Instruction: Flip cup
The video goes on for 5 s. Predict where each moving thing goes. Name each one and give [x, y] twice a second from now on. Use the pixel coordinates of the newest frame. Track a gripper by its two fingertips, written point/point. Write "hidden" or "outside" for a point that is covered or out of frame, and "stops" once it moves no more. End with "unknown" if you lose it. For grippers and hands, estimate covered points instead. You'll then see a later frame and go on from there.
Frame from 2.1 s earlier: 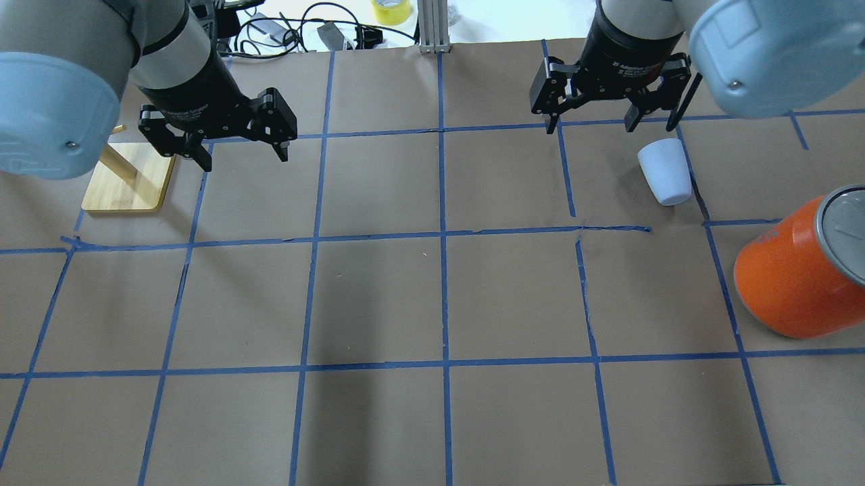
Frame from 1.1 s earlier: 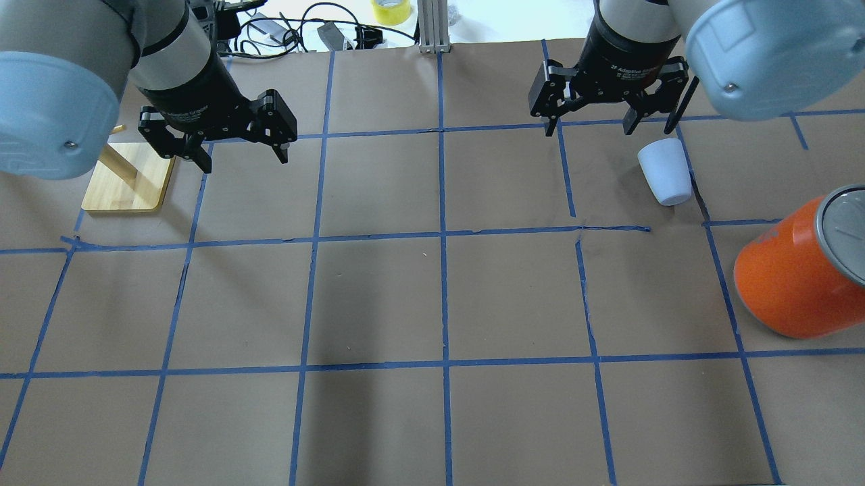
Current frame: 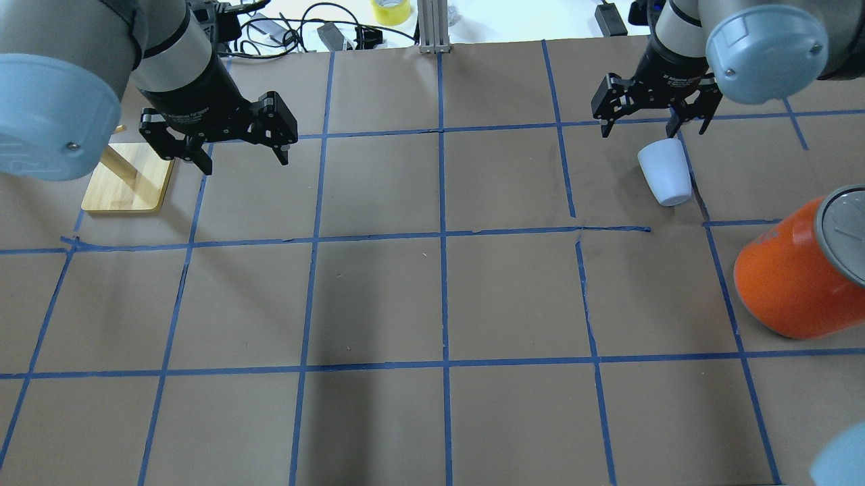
pale blue cup: [665, 171] [665, 171] [665, 171] [665, 171] [665, 171] [667, 171] [664, 162] [636, 155] [576, 152] [515, 149] [466, 163]
robot's right gripper: [613, 132]/[670, 133] [645, 160]/[695, 152] [644, 186]/[691, 176] [647, 184]/[692, 172] [646, 183]/[690, 173] [660, 178]/[673, 175] [660, 167]/[666, 165] [619, 156]/[625, 153] [563, 155]/[568, 150] [517, 157]/[519, 151] [476, 169]/[477, 163]

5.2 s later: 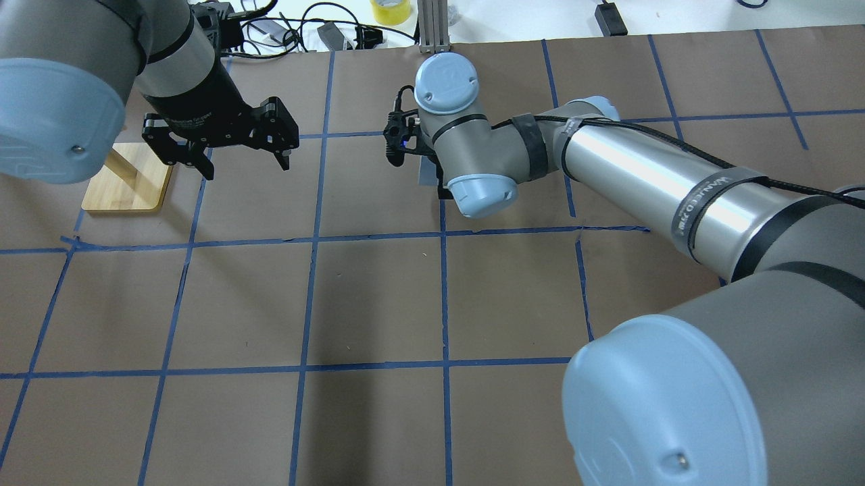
pale blue cup: [446, 169] [421, 180] [404, 196] [400, 193] stops
robot's left gripper: [215, 174]/[284, 164] [215, 175]/[284, 165] [215, 175]/[283, 165] [215, 175]/[284, 165] [215, 176]/[283, 166] [215, 176]/[284, 167] [215, 177]/[284, 167] [215, 177]/[284, 168] [225, 179]/[291, 171] [273, 180]/[326, 172] [327, 177]/[365, 156]
robot's right gripper: [450, 173]/[450, 166] [413, 186]/[413, 180] [400, 203]/[401, 193] [384, 215]/[387, 172] [405, 165]/[418, 121] [480, 114]/[514, 75] [534, 125]/[585, 96] [563, 119]/[624, 105] [592, 115]/[659, 102] stops

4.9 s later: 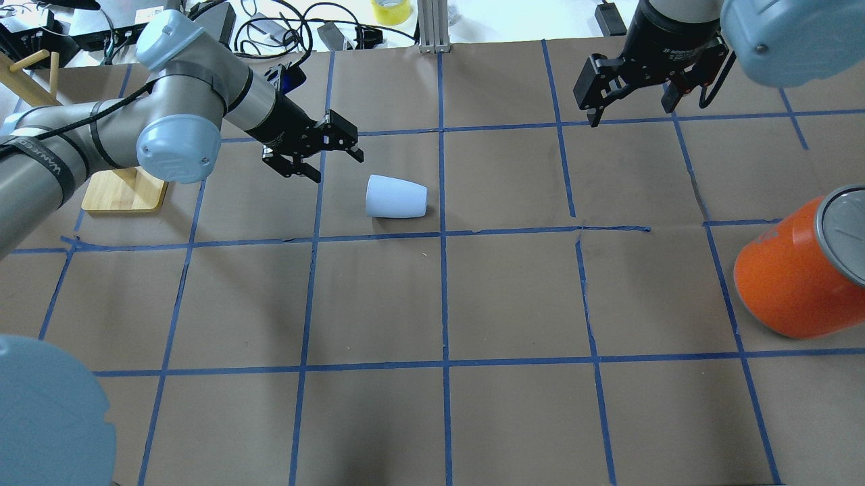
pale blue cup: [396, 197] [396, 197] [396, 197] [396, 197] [396, 197] [385, 193] [368, 185] [322, 172] [287, 160] [265, 152] [261, 154]
robot's left gripper: [320, 177]/[360, 158] [357, 174]/[387, 150] [365, 191]/[394, 169] [374, 198]/[400, 176] [377, 194]/[399, 176] [385, 184]/[391, 180] [376, 172]/[380, 169] [340, 159]/[344, 157] [294, 151]/[298, 150] [276, 141]/[280, 141] [274, 148]/[278, 147]
robot's right gripper: [595, 120]/[662, 108] [592, 131]/[657, 118] [588, 135]/[653, 123] [582, 132]/[647, 124] stops

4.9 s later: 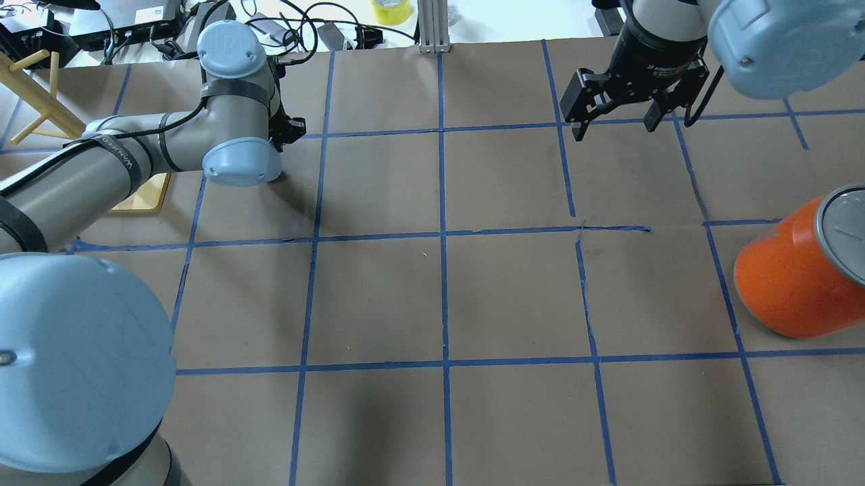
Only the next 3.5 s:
robot's left gripper: [274, 147]/[278, 147] [272, 148]/[280, 147] [247, 135]/[292, 131] [224, 112]/[278, 108] [210, 134]/[274, 131] [248, 185]/[316, 183] [265, 181]/[333, 175] [258, 158]/[324, 154]

